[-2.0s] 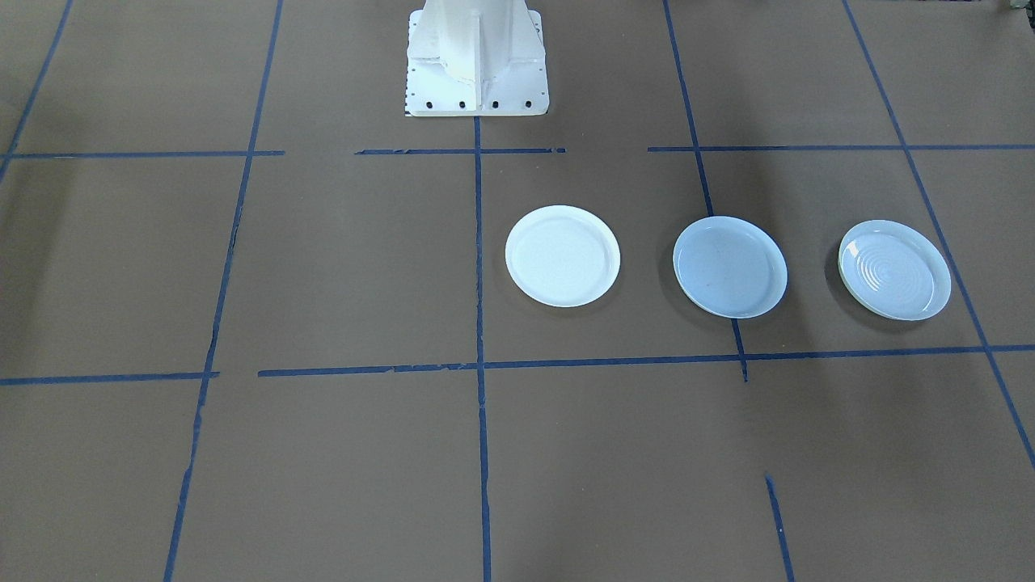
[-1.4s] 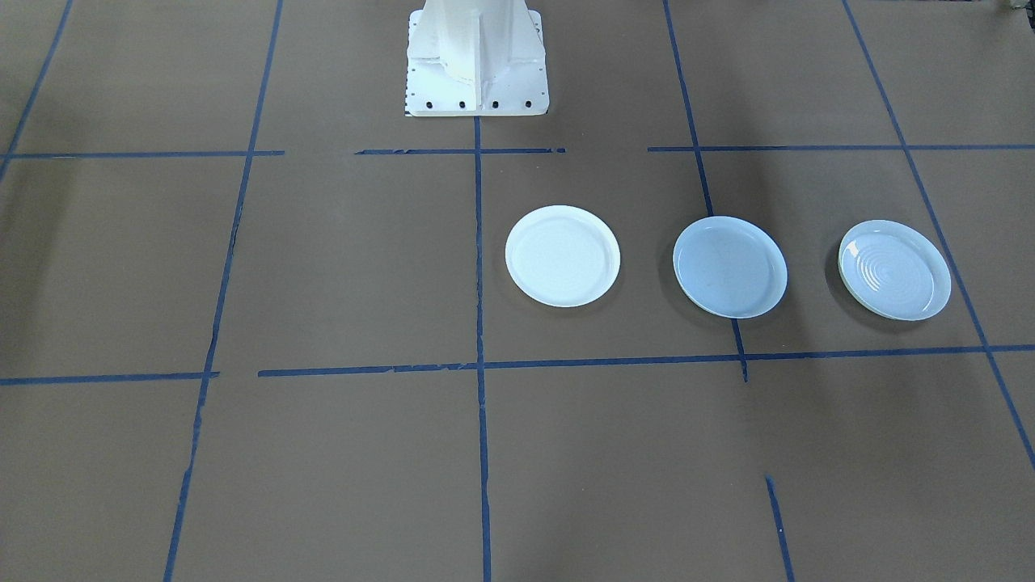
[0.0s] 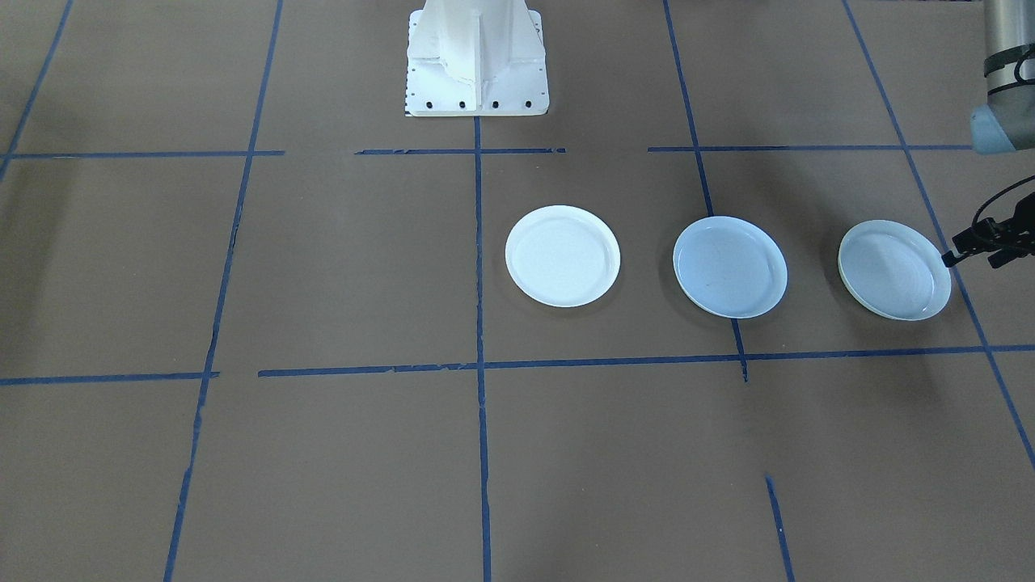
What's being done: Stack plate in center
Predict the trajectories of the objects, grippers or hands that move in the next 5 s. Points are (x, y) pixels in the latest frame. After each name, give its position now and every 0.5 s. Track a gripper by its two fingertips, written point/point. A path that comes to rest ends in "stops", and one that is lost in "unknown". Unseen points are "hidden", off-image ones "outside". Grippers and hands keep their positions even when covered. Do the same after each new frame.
light blue plate: (894, 270) (890, 268) (885, 265) (869, 263) (824, 261) (780, 259) (751, 261) (735, 264) stops
gripper: (944, 257)/(949, 265) (937, 256)/(941, 264) (929, 256)/(933, 263) (911, 254)/(914, 260) (868, 249)/(871, 255) (824, 245)/(827, 250) (796, 242)/(799, 247) (779, 240)/(782, 247) (738, 220)/(742, 229) (670, 218)/(675, 227) (593, 237)/(598, 246)

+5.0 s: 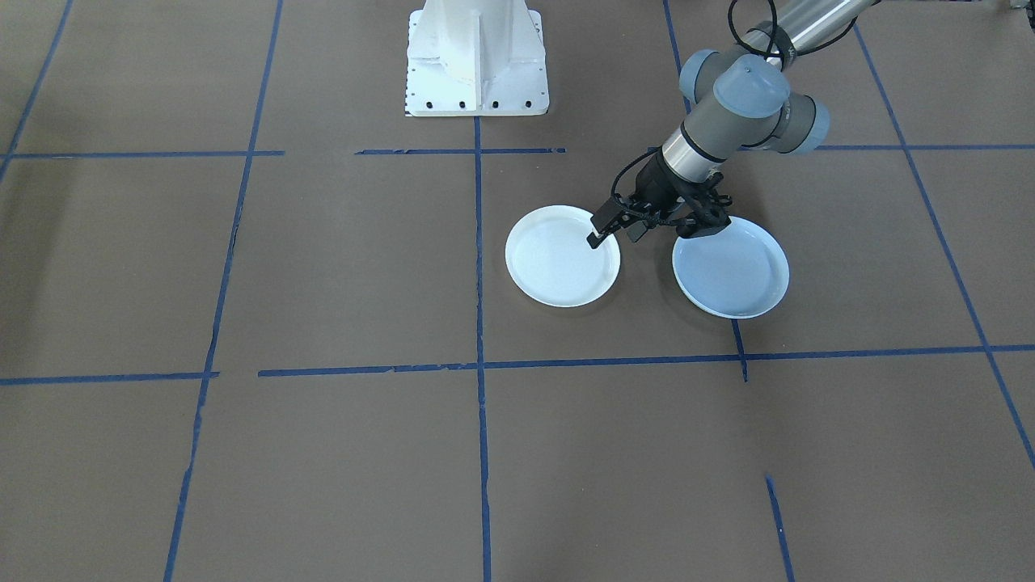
white plate: (563, 255) (559, 254) (556, 253) (582, 247) (632, 239) (680, 233) (717, 249) (735, 258) stops
gripper: (589, 238)/(593, 247) (593, 235)/(597, 243) (597, 232)/(600, 238) (627, 228)/(630, 233) (678, 223)/(682, 228) (728, 220)/(731, 225) (763, 234)/(766, 238) (787, 241)/(791, 247) (799, 242)/(803, 250) (812, 242)/(816, 252) (818, 243)/(823, 254)

